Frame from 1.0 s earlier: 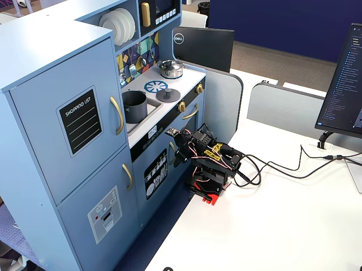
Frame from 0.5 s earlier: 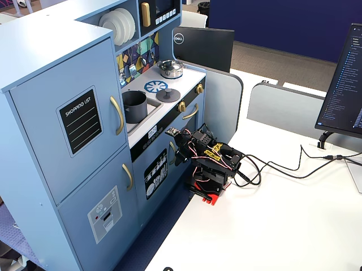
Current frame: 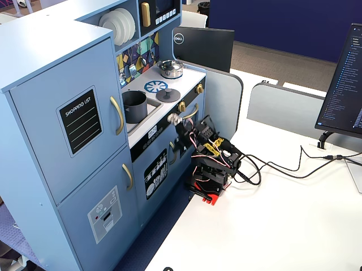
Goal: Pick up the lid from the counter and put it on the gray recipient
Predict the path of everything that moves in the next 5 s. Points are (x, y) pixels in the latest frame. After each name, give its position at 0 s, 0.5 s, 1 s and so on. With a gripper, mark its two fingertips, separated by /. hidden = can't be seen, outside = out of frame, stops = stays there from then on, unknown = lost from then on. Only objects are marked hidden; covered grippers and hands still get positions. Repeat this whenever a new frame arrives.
gray round lid with knob: (168, 95) (168, 95) (168, 95) (168, 95) (168, 95) (168, 95) (165, 87) (150, 84) (138, 89) (133, 93) (133, 95)
black robot gripper: (173, 152)/(180, 158) (171, 98)/(175, 97) (166, 96)/(173, 94) (162, 94)/(171, 92) (160, 93)/(170, 90) (162, 93)/(169, 91) (160, 85)/(166, 83) (145, 82)/(151, 80) (133, 87)/(139, 84) (128, 91)/(133, 88) (126, 94)/(133, 90)

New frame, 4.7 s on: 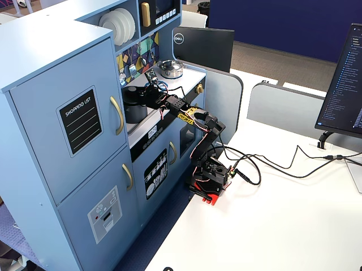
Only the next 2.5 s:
black robot gripper: (127, 92)/(133, 89) (126, 95)/(133, 91) (136, 105)/(143, 101) (154, 120)/(160, 117) (165, 150)/(169, 150) (173, 166)/(175, 166)

